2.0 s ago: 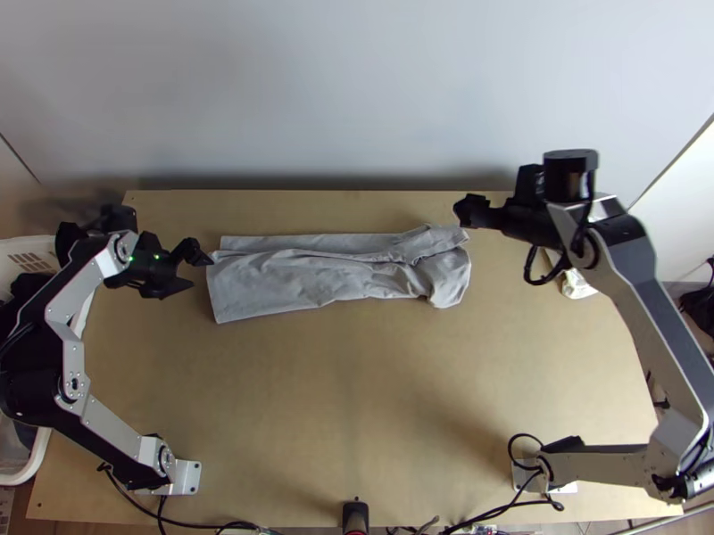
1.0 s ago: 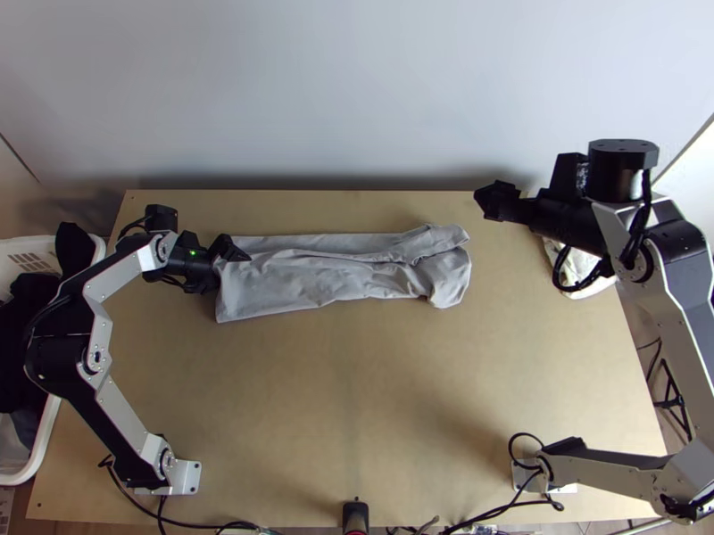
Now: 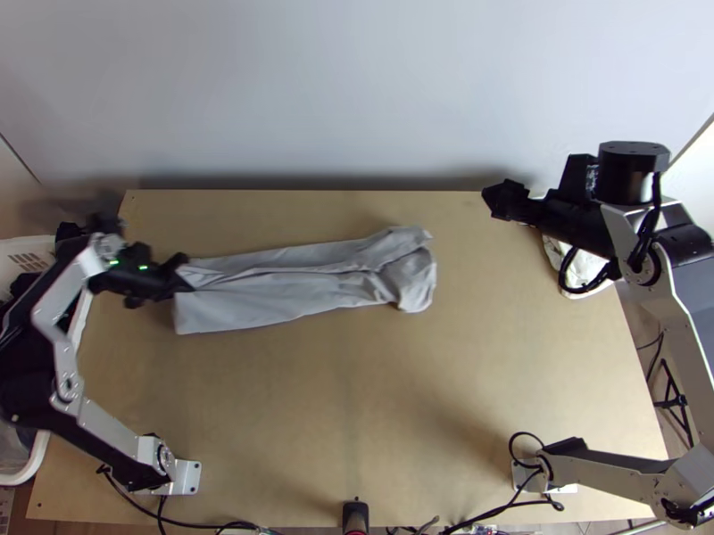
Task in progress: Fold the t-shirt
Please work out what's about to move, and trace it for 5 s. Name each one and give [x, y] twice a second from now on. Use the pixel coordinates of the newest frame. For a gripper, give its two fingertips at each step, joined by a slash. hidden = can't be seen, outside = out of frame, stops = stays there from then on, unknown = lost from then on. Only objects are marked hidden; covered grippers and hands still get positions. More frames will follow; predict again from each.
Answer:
gray t-shirt: [308, 281] [299, 286] [297, 285] [317, 279] [340, 273] [361, 268] [371, 269] [377, 270] stops
robot's left gripper: [192, 293]/[192, 293] [191, 302]/[191, 302] [240, 278]/[240, 278] [289, 265]/[289, 265] [344, 252]/[344, 252] [398, 248]/[398, 248] [419, 245]/[438, 233] [437, 200]/[458, 172] [384, 180]/[416, 168] [280, 202]/[280, 202] [224, 246]/[224, 246]
robot's right gripper: [478, 190]/[519, 202] [473, 201]/[514, 213] [472, 208]/[513, 219] [478, 213]/[518, 224] [484, 222]/[523, 234] [484, 238]/[522, 250] [488, 256]/[524, 268] [483, 269]/[517, 281] [453, 292]/[483, 298] [405, 295]/[405, 294] [348, 290]/[348, 290]

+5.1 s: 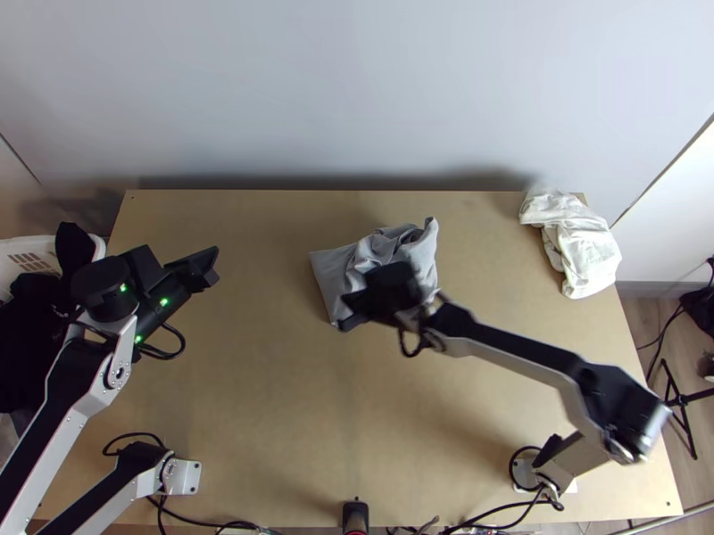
robot's left gripper: [218, 249]/[218, 249] [199, 260]/[199, 260] [197, 264]/[197, 264] [189, 270]/[189, 270] [184, 279]/[184, 279] [175, 293]/[175, 293] [158, 304]/[158, 304] [157, 306]/[157, 306] [152, 306]/[152, 306] [148, 304]/[148, 304] [143, 302]/[143, 302]
robot's right gripper: [339, 296]/[339, 296] [334, 280]/[334, 280] [382, 252]/[382, 252] [414, 250]/[414, 250] [424, 259]/[424, 259] [398, 299]/[421, 284] [392, 318]/[419, 282] [384, 322]/[396, 285] [384, 320]/[387, 286] [381, 306]/[383, 274] [380, 298]/[383, 267]

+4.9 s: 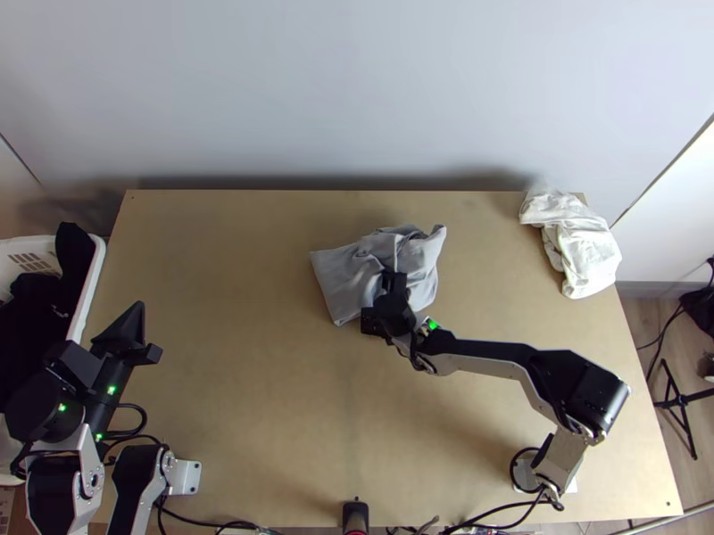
gray t-shirt: [379, 271] [381, 265] [383, 260] [455, 227] [527, 195] [595, 172] [631, 189] [608, 219] [601, 232] stops
robot's left gripper: [145, 302]/[145, 302] [141, 304]/[141, 304] [139, 303]/[139, 303] [142, 304]/[142, 304] [141, 306]/[141, 306] [141, 305]/[141, 305] [141, 310]/[141, 310] [141, 313]/[141, 313] stops
robot's right gripper: [380, 301]/[383, 268] [382, 283]/[382, 280] [385, 250]/[385, 248] [426, 189]/[428, 186] [532, 145]/[534, 143] [622, 157]/[625, 156] [667, 172]/[669, 170] [616, 207]/[618, 205] [570, 234]/[572, 233] [561, 248]/[570, 240] [540, 220]/[571, 198]

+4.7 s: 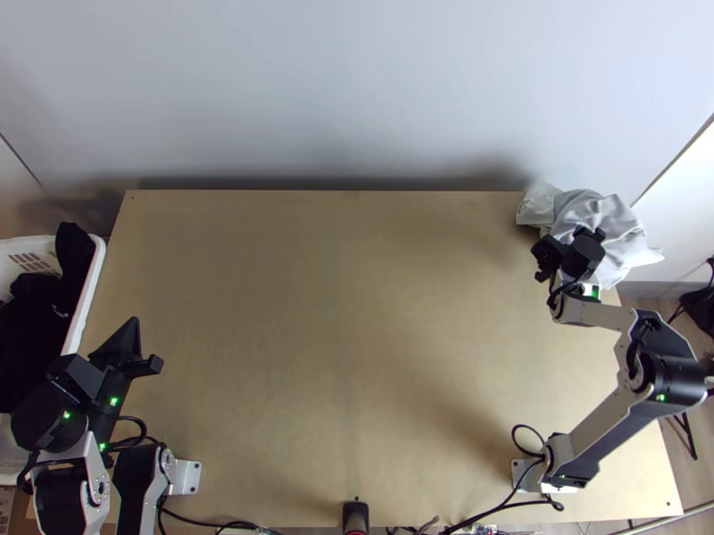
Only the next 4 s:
robot's left gripper: [139, 318]/[139, 318] [133, 309]/[133, 309] [134, 297]/[134, 297] [146, 296]/[150, 295] [160, 295]/[164, 295] [151, 303]/[155, 303] [159, 322]/[188, 320] [162, 333]/[195, 329] [162, 335]/[195, 330]
robot's right gripper: [558, 240]/[580, 222] [517, 213]/[553, 191] [502, 212]/[554, 202] [507, 256]/[552, 257] [534, 277]/[575, 281] [540, 298]/[584, 297] [521, 320]/[563, 317] [507, 331]/[548, 327] [509, 331]/[550, 327]

